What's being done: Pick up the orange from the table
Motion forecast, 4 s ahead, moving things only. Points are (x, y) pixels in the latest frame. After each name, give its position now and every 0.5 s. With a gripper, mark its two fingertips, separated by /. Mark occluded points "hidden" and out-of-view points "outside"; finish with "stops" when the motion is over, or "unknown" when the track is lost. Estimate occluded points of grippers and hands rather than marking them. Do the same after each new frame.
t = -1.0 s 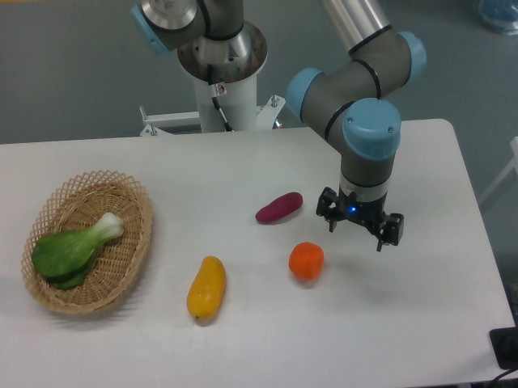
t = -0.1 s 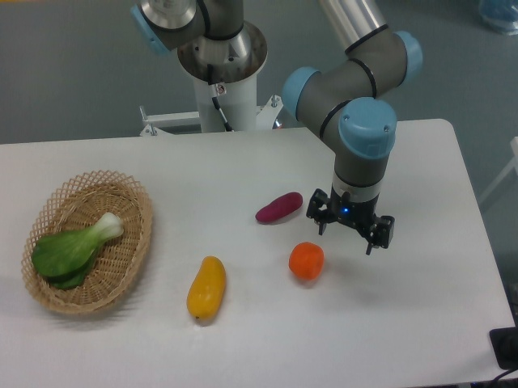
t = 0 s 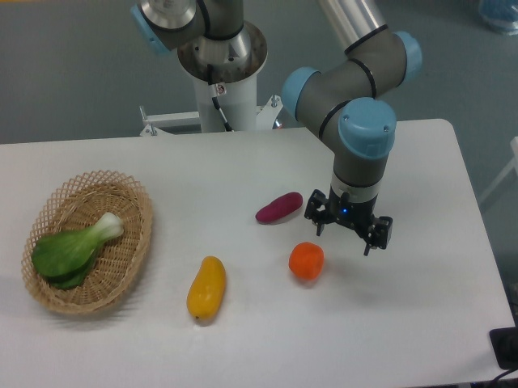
orange: (307, 261) (307, 261) (307, 261) (307, 261) (307, 261) (310, 260) (325, 258) (350, 261) (362, 263)
gripper: (365, 250)/(322, 232) (359, 255)/(315, 238) (335, 258)/(294, 238) (323, 263)/(284, 243) (316, 264)/(286, 247) (322, 256)/(301, 245) (339, 253)/(316, 243) (367, 256)/(342, 246) (378, 259)/(352, 247)

